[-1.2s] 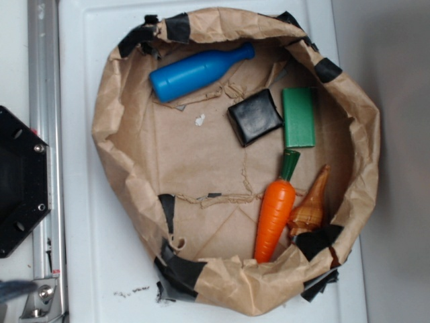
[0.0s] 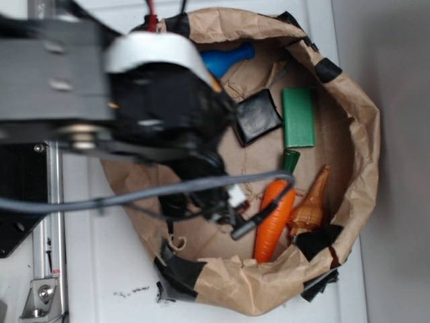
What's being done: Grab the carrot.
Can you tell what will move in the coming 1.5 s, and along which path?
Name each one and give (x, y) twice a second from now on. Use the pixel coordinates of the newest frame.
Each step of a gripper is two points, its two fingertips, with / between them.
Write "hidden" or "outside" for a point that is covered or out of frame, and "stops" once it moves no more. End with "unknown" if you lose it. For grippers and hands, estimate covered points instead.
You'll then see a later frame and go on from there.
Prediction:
orange toy carrot: (275, 209) (275, 209) (274, 214) (242, 212)
brown conch shell: (310, 206) (310, 206) hidden (318, 195)
black robot gripper: (214, 151)/(218, 205) (252, 168)/(256, 216) (274, 187)/(277, 230) (253, 185)/(257, 227)

